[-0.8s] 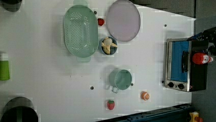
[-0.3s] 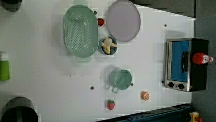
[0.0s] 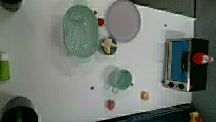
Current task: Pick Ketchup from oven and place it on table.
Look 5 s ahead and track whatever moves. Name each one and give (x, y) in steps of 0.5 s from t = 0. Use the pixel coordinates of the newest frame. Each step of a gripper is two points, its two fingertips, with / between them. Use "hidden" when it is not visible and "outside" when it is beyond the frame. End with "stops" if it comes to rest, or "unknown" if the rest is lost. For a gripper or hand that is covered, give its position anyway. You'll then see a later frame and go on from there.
red ketchup bottle: (202, 59) (202, 59) (202, 59) (202, 59) (202, 58) (204, 58) (207, 58) hidden hidden (166, 58) (150, 65)
black robot gripper: outside outside outside (210, 52)/(210, 66) (204, 51)/(204, 65) (204, 52)/(205, 65) (207, 52)/(208, 65) outside outside (160, 55)/(171, 65) (144, 63)/(153, 71)

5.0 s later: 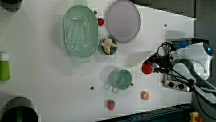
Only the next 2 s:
red ketchup bottle: (149, 66) (147, 63) (145, 61) stops
black robot gripper: (143, 63)/(152, 71) (141, 60)/(150, 69) (145, 52)/(154, 63) (177, 37)/(183, 51) (214, 31)/(213, 48)

